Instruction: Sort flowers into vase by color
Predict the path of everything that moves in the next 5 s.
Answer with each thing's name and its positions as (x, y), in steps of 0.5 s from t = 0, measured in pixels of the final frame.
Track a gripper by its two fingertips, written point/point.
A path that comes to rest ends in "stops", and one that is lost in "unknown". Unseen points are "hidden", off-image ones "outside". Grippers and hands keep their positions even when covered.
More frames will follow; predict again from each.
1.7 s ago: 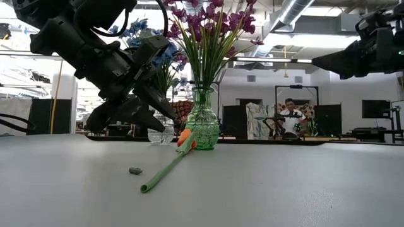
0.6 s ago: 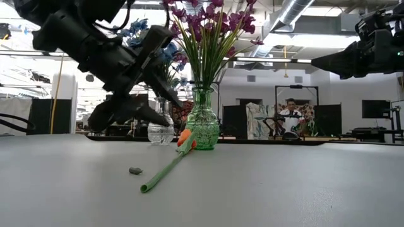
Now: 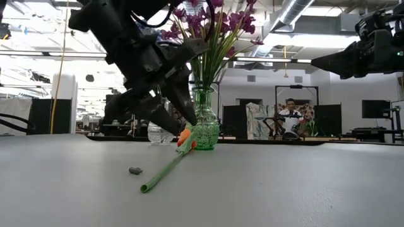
orange tulip with green stem: (174, 162) (175, 164) (163, 162) (148, 154) (153, 137) (189, 51) hidden hidden hidden hidden hidden
small green stem piece: (135, 171) (135, 171) (122, 170) (103, 168) stops
robot's left gripper: (179, 133)/(194, 126) (180, 152)/(195, 146) (182, 151)/(188, 149) (205, 135)/(206, 135) (227, 106)/(227, 106) outside outside outside outside outside outside

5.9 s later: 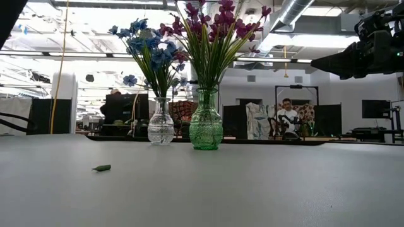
robot's left gripper: outside outside outside outside outside outside (153, 23)/(153, 23) (119, 27)/(119, 27) (108, 31)/(108, 31) (102, 47)/(102, 47) (102, 50)/(102, 50)

